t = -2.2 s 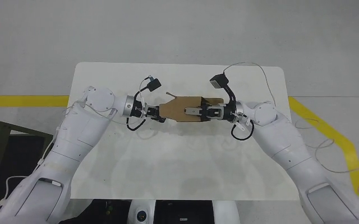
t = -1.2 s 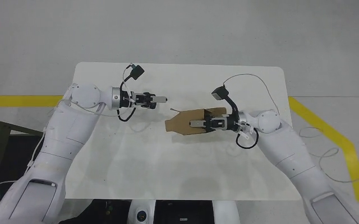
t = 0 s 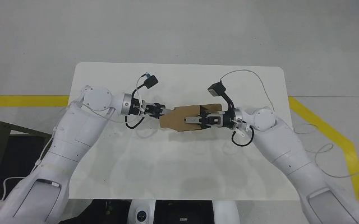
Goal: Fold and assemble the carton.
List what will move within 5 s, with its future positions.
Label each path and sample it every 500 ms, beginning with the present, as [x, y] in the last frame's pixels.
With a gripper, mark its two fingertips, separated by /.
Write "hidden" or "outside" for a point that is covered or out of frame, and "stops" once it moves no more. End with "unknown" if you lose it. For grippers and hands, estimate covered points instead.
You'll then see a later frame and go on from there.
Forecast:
brown cardboard carton: [190, 118] [197, 111] [200, 108] [198, 108] [196, 109] [195, 109] [194, 110] [193, 110] [188, 114] [182, 118] [182, 119]
robot's left gripper: [165, 113]/[176, 114] [163, 109]/[173, 108] [163, 109]/[173, 110] [163, 109]/[174, 108] [164, 110]/[174, 108] [166, 113]/[176, 111] [169, 113]/[179, 111] [169, 113]/[179, 111] [160, 102]/[169, 102] [151, 93]/[161, 100] [145, 93]/[156, 103]
robot's right gripper: [184, 120]/[184, 120] [192, 113]/[192, 113] [194, 109]/[194, 109] [192, 109]/[192, 109] [188, 112]/[188, 112] [184, 112]/[184, 112] [183, 113]/[183, 113] [182, 112]/[182, 112] [184, 113]/[184, 113] [171, 118]/[171, 118] [168, 118]/[172, 121]

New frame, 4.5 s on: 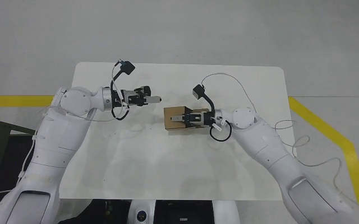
robot's left gripper: [151, 93]/[161, 100] [145, 93]/[156, 103] [145, 93]/[156, 103] [145, 93]/[156, 103] [146, 97]/[158, 117] [151, 103]/[159, 133] [157, 100]/[164, 133] [163, 104]/[169, 136] [168, 105]/[174, 136] stops
robot's right gripper: [171, 118]/[171, 118] [168, 118]/[172, 121] [179, 116]/[183, 117] [188, 114]/[191, 112] [192, 113]/[192, 113] [192, 112]/[192, 112] [198, 119]/[198, 119] [197, 123]/[197, 123] [188, 125]/[188, 125] [179, 126]/[179, 126] [184, 123]/[184, 123]

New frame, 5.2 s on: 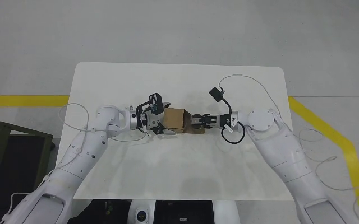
brown cardboard carton: [182, 122] [182, 122] [181, 123] [181, 124] [182, 124] [182, 124] [182, 124] [179, 123] [176, 122] stops
robot's right gripper: [190, 121]/[190, 121] [189, 119]/[189, 119] [180, 125]/[180, 125] [176, 126]/[176, 126] [184, 123]/[184, 123] [205, 119]/[209, 121] [201, 126]/[206, 128] [192, 126]/[196, 128] [182, 126]/[186, 128] stops

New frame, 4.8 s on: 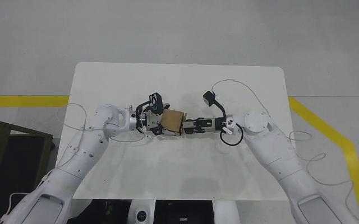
robot's left gripper: [169, 106]/[175, 136] [169, 106]/[175, 136] [169, 106]/[175, 136] [169, 107]/[175, 137] [169, 107]/[175, 137] [170, 108]/[176, 138] [170, 109]/[175, 139] [170, 109]/[175, 139] [170, 109]/[176, 139] [171, 107]/[176, 137] [159, 89]/[169, 118]
robot's right gripper: [182, 125]/[184, 127] [182, 125]/[184, 127] [182, 124]/[185, 126] [184, 125]/[187, 126] [180, 125]/[183, 126] [177, 124]/[181, 125] [180, 125]/[184, 127] [183, 133]/[184, 133] [179, 134]/[179, 134] [183, 133]/[183, 133] [194, 120]/[195, 119]

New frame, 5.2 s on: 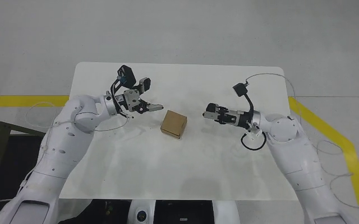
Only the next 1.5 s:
robot's left gripper: [150, 81]/[163, 109] [128, 74]/[144, 98] [115, 67]/[134, 89] [115, 67]/[133, 89]
robot's right gripper: [204, 115]/[206, 109] [227, 105]/[234, 88] [232, 98]/[251, 81] [231, 99]/[251, 81]

